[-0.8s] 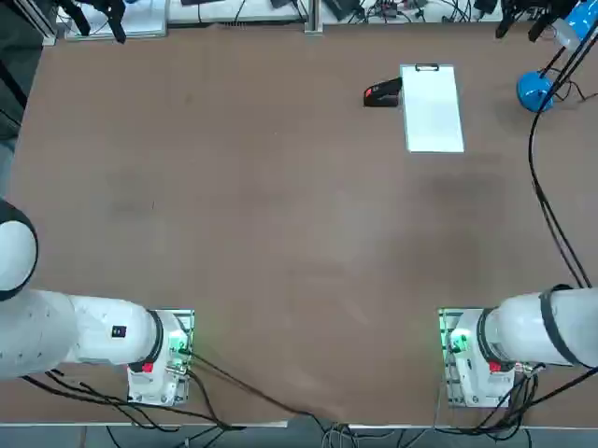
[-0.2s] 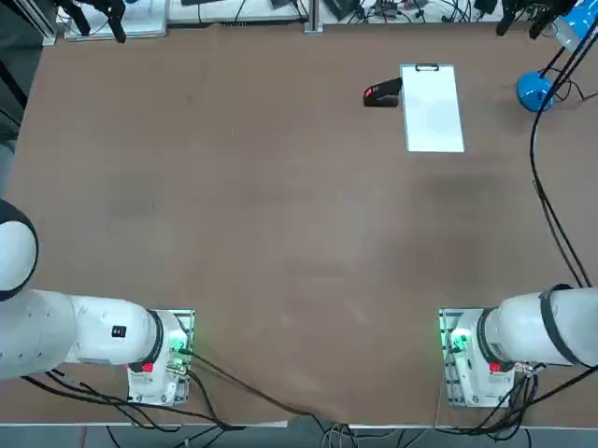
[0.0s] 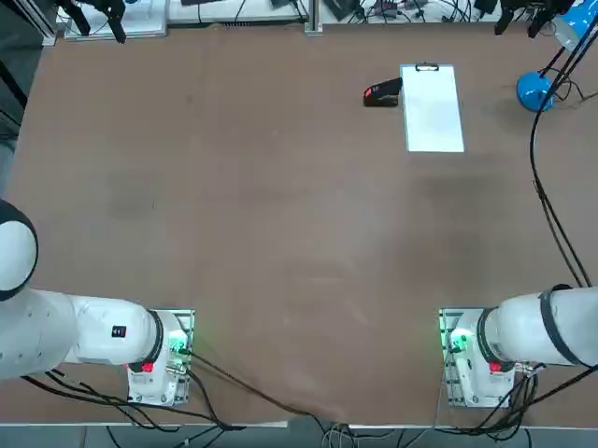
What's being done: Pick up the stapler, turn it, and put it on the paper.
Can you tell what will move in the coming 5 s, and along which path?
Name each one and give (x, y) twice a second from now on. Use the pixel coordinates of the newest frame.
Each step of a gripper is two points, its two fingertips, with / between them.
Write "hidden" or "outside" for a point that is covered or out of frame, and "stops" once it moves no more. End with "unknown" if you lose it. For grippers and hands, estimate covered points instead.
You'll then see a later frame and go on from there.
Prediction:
right gripper: (497, 34)/(531, 37) (475, 37)/(507, 44) (449, 41)/(479, 52) (415, 50)/(438, 69) (393, 59)/(410, 83) (389, 65)/(400, 88) (388, 70)/(395, 92) (388, 75)/(393, 96) (388, 79)/(391, 98) (388, 83)/(390, 98) (389, 79)/(392, 89)

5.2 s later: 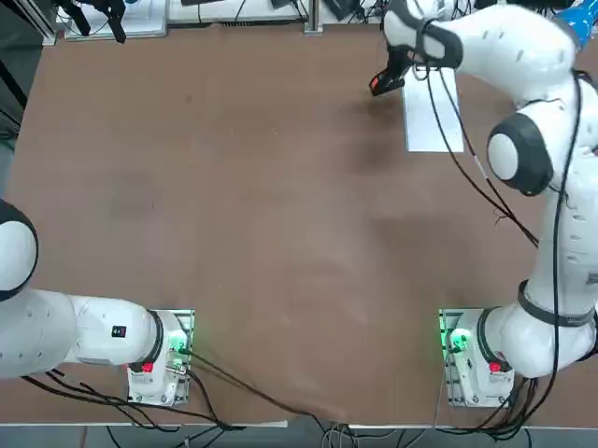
black and red stapler: (389, 80) (413, 83) (430, 89) (437, 93) (437, 96) (437, 100) stops
right gripper: (390, 73)/(395, 81) (411, 71)/(421, 77) (426, 77)/(438, 81) (431, 84)/(443, 87) (431, 88)/(444, 91) (431, 92)/(443, 95) (431, 95)/(443, 98) (429, 93)/(445, 97) (434, 75)/(455, 75) outside outside

